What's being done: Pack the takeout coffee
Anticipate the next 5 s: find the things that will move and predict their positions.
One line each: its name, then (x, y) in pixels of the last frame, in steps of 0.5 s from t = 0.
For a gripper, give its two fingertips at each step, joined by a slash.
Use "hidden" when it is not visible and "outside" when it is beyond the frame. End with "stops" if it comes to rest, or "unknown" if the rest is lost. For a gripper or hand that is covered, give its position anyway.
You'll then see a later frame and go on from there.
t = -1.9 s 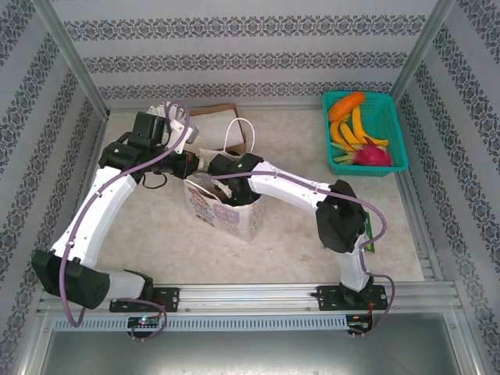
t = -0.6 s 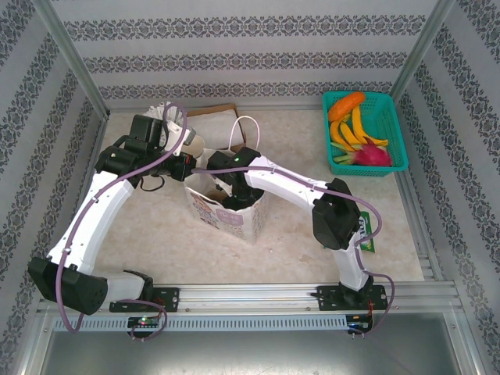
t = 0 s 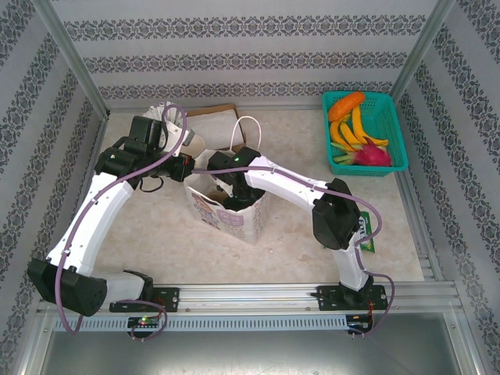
printed paper bag: (227, 196) (227, 196) (228, 196) (228, 196) (228, 196) (228, 196) (228, 196) (229, 192) (231, 186) (228, 184) (227, 184)
coffee cup with black lid: (243, 207) (244, 207) (246, 208) (246, 208) (248, 208) (248, 208) (248, 208) (249, 200) (251, 191) (248, 185) (248, 184)
robot's left gripper: (194, 165)/(194, 166) (191, 166)/(191, 166) (195, 169)/(195, 169) (194, 169)/(195, 169) (193, 168)/(194, 168) (193, 166)/(193, 167) (194, 166)/(195, 166) (195, 167)/(198, 167) (177, 158)/(202, 162) (148, 153)/(178, 145) (143, 147)/(166, 136)
robot's right gripper: (235, 222)/(257, 205) (235, 220)/(256, 202) (231, 209)/(255, 192) (229, 202)/(254, 185) (231, 187)/(258, 170) (259, 192)/(287, 181) (268, 184)/(288, 188) (265, 183)/(268, 183) (268, 164)/(269, 164) (255, 154)/(267, 155) (269, 132)/(299, 131)

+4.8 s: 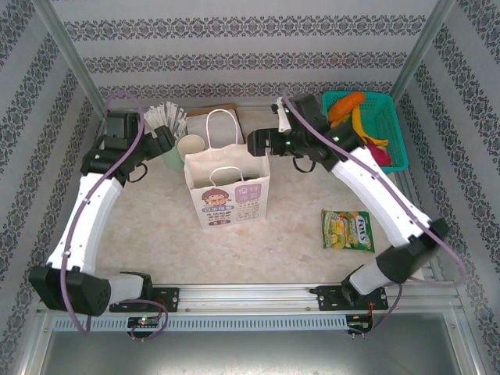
white wrapped straw: (167, 123) (167, 123) hidden hidden hidden (171, 131) (163, 137) (158, 142) (169, 145) (188, 147) (191, 155)
robot's left gripper: (139, 150)/(167, 138) (160, 136)/(173, 131) (172, 134)/(180, 133) (171, 134)/(178, 133) (176, 137)/(176, 137) (164, 128)/(165, 128) (149, 130)/(150, 130) (142, 120)/(142, 120) (157, 133)/(158, 133) (177, 128)/(178, 128) (186, 139)/(186, 139)
robot's right gripper: (253, 143)/(281, 141) (280, 130)/(310, 133) (281, 128)/(312, 131) (284, 129)/(315, 133) (285, 130)/(316, 134) (285, 131)/(316, 135) (281, 130)/(311, 134) (274, 128)/(304, 129) (269, 127)/(300, 127) (270, 129)/(300, 129) (274, 131)/(305, 131)

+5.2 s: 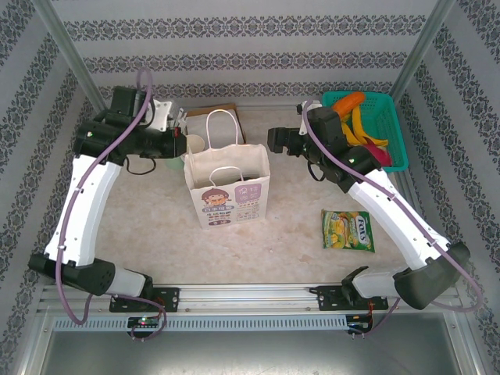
printed paper bag: (227, 184) (227, 184) (227, 184) (227, 184) (220, 186) (209, 187) (199, 187) (198, 187) (198, 187) (203, 186) (208, 186)
coffee cup with black lid: (248, 184) (248, 184) (248, 184) (248, 184) (242, 188) (231, 189) (219, 189) (217, 189) (216, 189) (221, 188) (226, 187)
cardboard napkin tray: (214, 130) (214, 130) (214, 130) (214, 130) (214, 130) (214, 130) (214, 130) (231, 134) (252, 138) (271, 154) (291, 171)
white napkin: (212, 130) (212, 130) (212, 130) (212, 130) (212, 130) (212, 130) (212, 130) (229, 134) (249, 138) (269, 154) (290, 170)
black plastic lid: hidden hidden hidden hidden hidden hidden (230, 162) (235, 168) (240, 176) (247, 183) (254, 190)
robot's left gripper: (186, 146)/(187, 146) (211, 162)/(221, 164) (198, 154)/(225, 163) (179, 167)/(196, 170) (178, 167)/(179, 167) (156, 169)/(157, 169) (154, 175)/(170, 174) (162, 180)/(185, 178) (165, 178)/(190, 175) (173, 179)/(197, 176) (183, 179)/(206, 176)
robot's right gripper: (274, 134)/(304, 134) (271, 137)/(301, 136) (254, 152)/(279, 149) (275, 136)/(303, 140) (276, 132)/(302, 137) (251, 131)/(272, 135) (241, 137)/(251, 139) (251, 139)/(251, 139) (287, 145)/(287, 145) (321, 176)/(322, 176) (331, 193)/(333, 193)

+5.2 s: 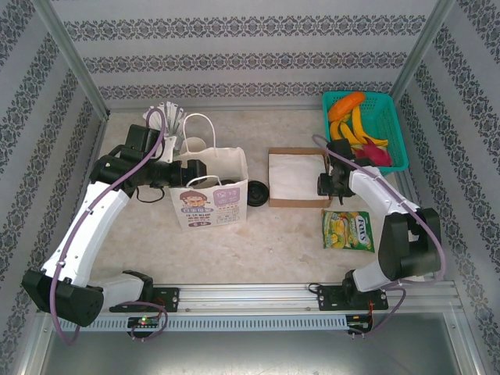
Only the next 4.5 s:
white napkin: (298, 177) (298, 177) (298, 177) (298, 173) (299, 164) (300, 142) (269, 127) (238, 112) (188, 136) (181, 138)
robot's left gripper: (180, 178)/(205, 175) (164, 171)/(193, 170) (159, 168)/(189, 167) (159, 168)/(189, 167) (159, 168)/(189, 167) (156, 167)/(186, 167) (157, 161)/(187, 171) (160, 151)/(189, 168) (143, 145)/(176, 159) (118, 146)/(156, 151)
robot's right gripper: (324, 190)/(338, 191) (306, 174)/(326, 176) (305, 182)/(322, 183) (310, 179)/(314, 178) (312, 168)/(313, 168) (315, 147)/(315, 147) (313, 122)/(313, 122) (273, 110)/(273, 109) (212, 125)/(212, 125) (213, 132)/(213, 131)

